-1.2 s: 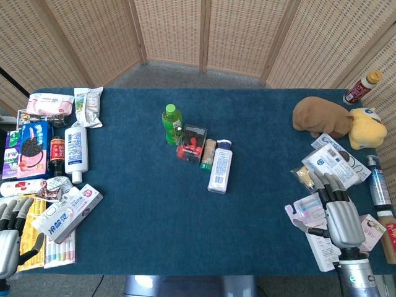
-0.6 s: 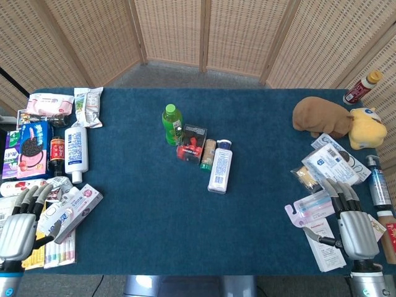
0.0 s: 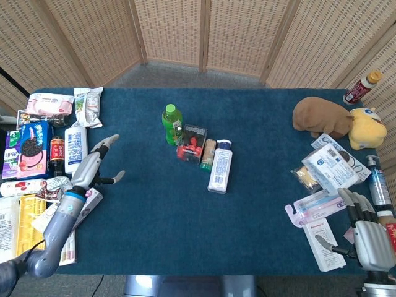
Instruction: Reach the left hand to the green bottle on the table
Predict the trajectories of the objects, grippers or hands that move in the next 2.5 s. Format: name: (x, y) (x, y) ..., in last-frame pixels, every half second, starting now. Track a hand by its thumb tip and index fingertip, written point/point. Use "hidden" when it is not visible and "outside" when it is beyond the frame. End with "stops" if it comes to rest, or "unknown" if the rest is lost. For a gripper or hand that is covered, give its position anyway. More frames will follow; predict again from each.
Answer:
green plastic bottle: (173, 125) (173, 125) (175, 125) (168, 128) (143, 133) (124, 137)
left robot hand: (123, 172)/(118, 135) (162, 149)/(154, 116) (180, 134)/(171, 107) (174, 132)/(168, 112) (148, 140)/(148, 117) (127, 145)/(132, 121)
right robot hand: (316, 236)/(339, 189) (335, 245)/(364, 200) (348, 252)/(383, 209) (348, 254)/(383, 210) (337, 250)/(368, 205) (329, 246)/(356, 201)

